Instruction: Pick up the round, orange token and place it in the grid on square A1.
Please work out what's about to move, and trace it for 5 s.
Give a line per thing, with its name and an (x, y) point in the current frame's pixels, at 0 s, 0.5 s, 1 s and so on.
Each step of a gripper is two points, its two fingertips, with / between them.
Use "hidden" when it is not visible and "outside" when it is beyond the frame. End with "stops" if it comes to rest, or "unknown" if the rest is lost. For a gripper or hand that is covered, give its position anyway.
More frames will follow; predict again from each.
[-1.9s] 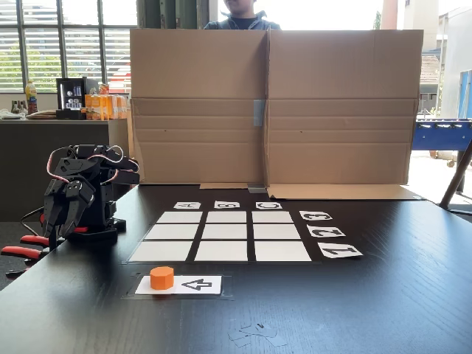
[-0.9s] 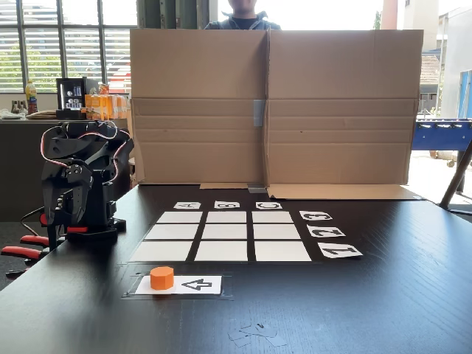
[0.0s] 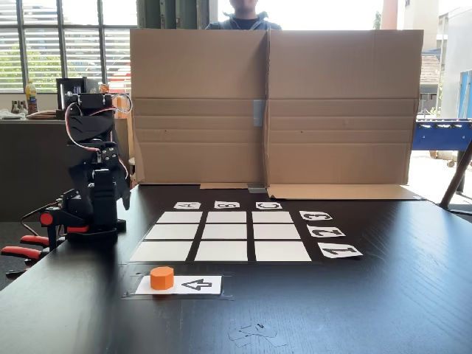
orange token: (162, 278) (162, 278) (162, 278) (162, 278) (162, 278) (162, 278) (162, 278) (162, 278) (160, 273) (159, 268) (157, 263)
black robot gripper: (91, 215)/(127, 209) (110, 232)/(145, 225) (128, 249)/(164, 240) (134, 269)/(172, 257) (136, 280)/(176, 267) (140, 284)/(179, 272) (144, 288)/(178, 277) (144, 289)/(176, 278) (144, 282)/(175, 272) (144, 275)/(173, 266) (144, 268)/(172, 260)

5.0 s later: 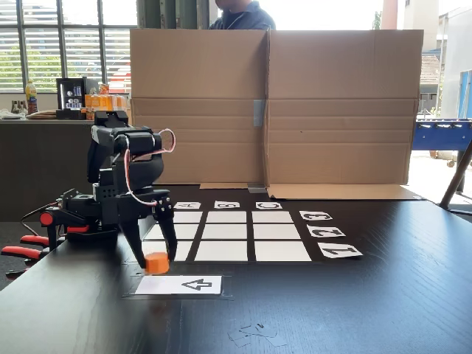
orange token: (157, 263) (148, 229) (140, 206) (142, 224) (148, 236) (155, 244) (159, 246) stops
black robot gripper: (144, 268)/(172, 260) (135, 234)/(162, 227) (129, 210)/(153, 204) (131, 228)/(154, 223) (139, 240)/(160, 234) (146, 249)/(167, 242) (151, 251)/(169, 244) (150, 251)/(172, 243) (146, 247)/(175, 236) (132, 221)/(166, 213) (102, 185)/(139, 179)

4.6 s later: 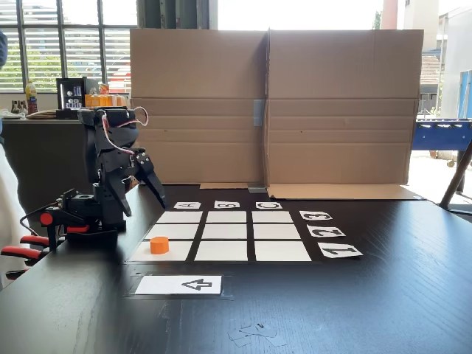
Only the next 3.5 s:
black robot gripper: (130, 216)/(164, 208) (95, 177)/(132, 172) (69, 156)/(100, 154) (59, 171)/(77, 169) (56, 194)/(64, 193) (52, 208)/(57, 207) (50, 212)/(55, 212) (50, 212)/(55, 212)

